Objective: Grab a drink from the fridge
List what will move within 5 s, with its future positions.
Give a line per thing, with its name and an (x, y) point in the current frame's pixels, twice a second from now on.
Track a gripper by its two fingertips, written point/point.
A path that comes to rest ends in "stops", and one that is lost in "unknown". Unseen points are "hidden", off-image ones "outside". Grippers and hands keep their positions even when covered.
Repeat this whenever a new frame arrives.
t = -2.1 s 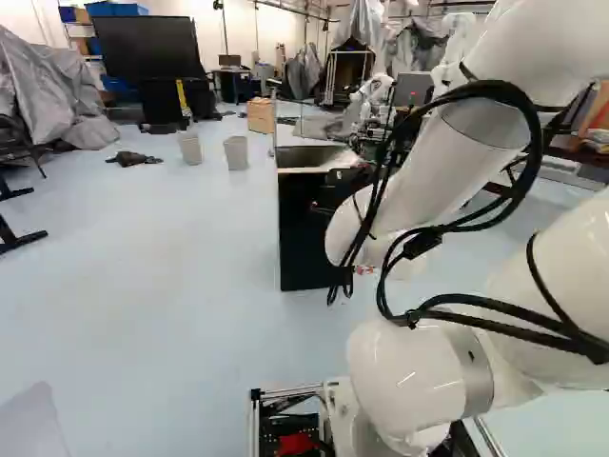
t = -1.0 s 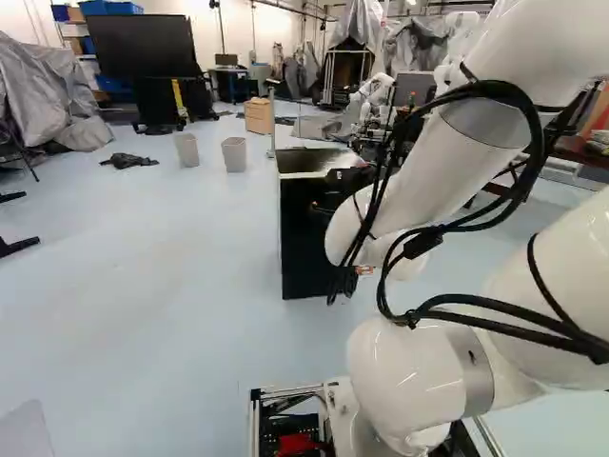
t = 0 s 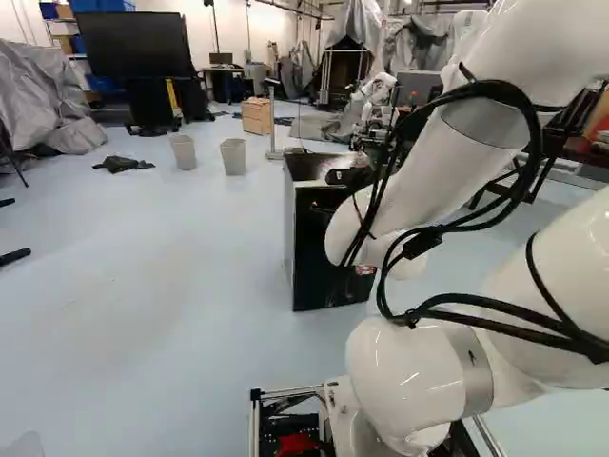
black mini fridge door: (338, 247) (347, 247) (356, 246) stops
robot's right gripper: (315, 202)/(356, 201) (315, 202)/(356, 201) (315, 202)/(356, 201) (311, 201)/(352, 200) (311, 198)/(352, 201) (315, 199)/(355, 208) (321, 202)/(359, 214) (318, 204)/(356, 217) (303, 200)/(340, 212) (293, 195)/(328, 207) (292, 188)/(324, 202)

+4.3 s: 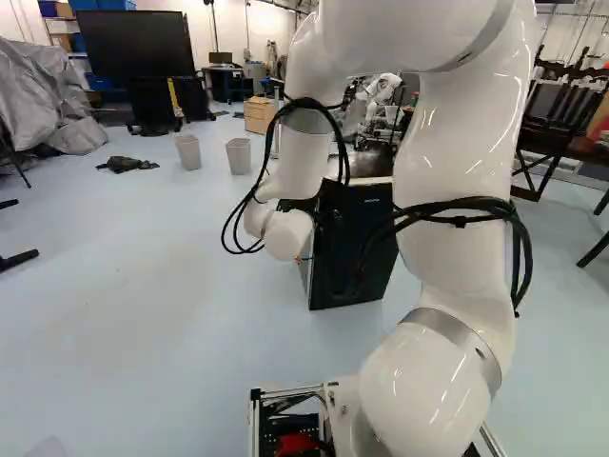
robot's right gripper: (296, 197)/(332, 209) (290, 191)/(324, 204) (297, 186)/(328, 202) (302, 185)/(332, 202) (306, 185)/(336, 202) (310, 185)/(339, 203) (313, 189)/(342, 207) (318, 191)/(347, 209) (325, 194)/(355, 212) (325, 197)/(356, 215) (313, 197)/(346, 214)

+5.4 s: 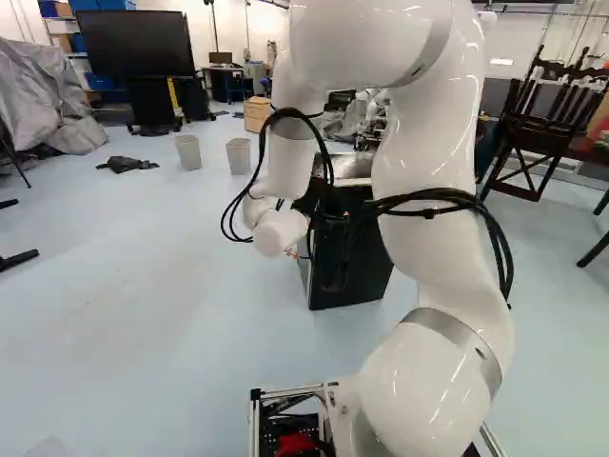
robot's right gripper: (312, 196)/(345, 212) (308, 196)/(340, 211) (306, 192)/(337, 207) (310, 189)/(340, 205) (315, 188)/(344, 204) (319, 187)/(348, 204) (323, 189)/(352, 206) (326, 192)/(356, 209) (326, 196)/(358, 212) (316, 198)/(349, 213) (307, 194)/(338, 208)

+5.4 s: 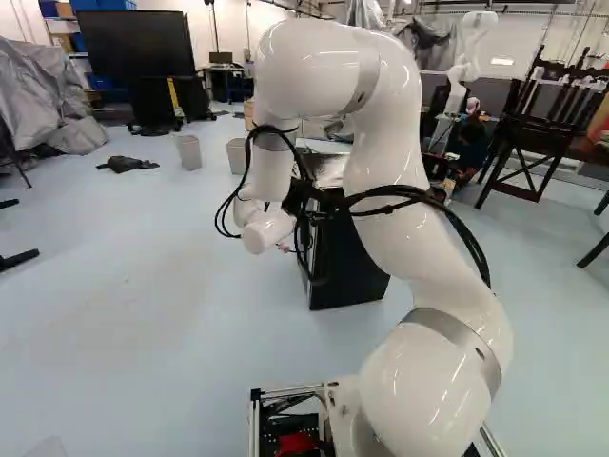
black mini fridge door: (357, 246) (357, 246) (357, 246) (357, 246) (357, 246) (357, 246) (357, 246) (357, 247) (360, 254) (363, 260) (367, 264)
robot's right gripper: (305, 191)/(336, 207) (308, 190)/(337, 207) (311, 189)/(339, 207) (313, 189)/(341, 206) (314, 192)/(342, 209) (316, 191)/(343, 208) (319, 190)/(346, 208) (322, 192)/(350, 209) (324, 196)/(353, 213) (326, 202)/(358, 219) (332, 209)/(365, 225)

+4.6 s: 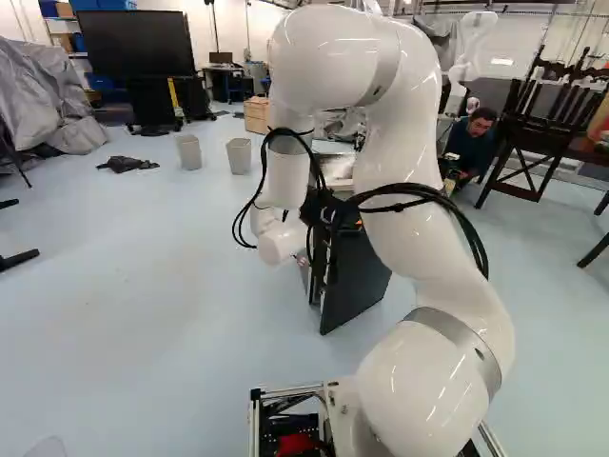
black mini fridge door: (364, 261) (368, 265) (372, 270) (377, 274) (385, 278) (395, 282) (407, 284) (419, 285) (432, 283) (442, 280) (448, 276)
robot's right gripper: (327, 204)/(359, 220) (334, 211)/(368, 227) (349, 218)/(385, 235) (366, 226)/(404, 245) (384, 235)/(426, 255) (405, 243)/(450, 268) (432, 249)/(479, 278) (447, 249)/(492, 282) (464, 246)/(503, 282) (483, 243)/(515, 281) (501, 241)/(527, 279)

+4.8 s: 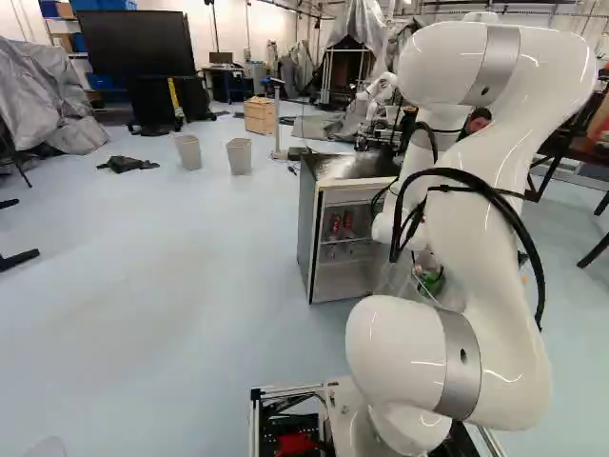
robot's right gripper: (494, 242)/(523, 280) (510, 240)/(534, 279) (504, 241)/(534, 280) (476, 233)/(517, 266) (441, 227)/(487, 252) (409, 220)/(454, 237) (387, 212)/(429, 224) (369, 209)/(406, 216) (351, 209)/(384, 212) (337, 211)/(366, 210) (337, 212)/(364, 211)

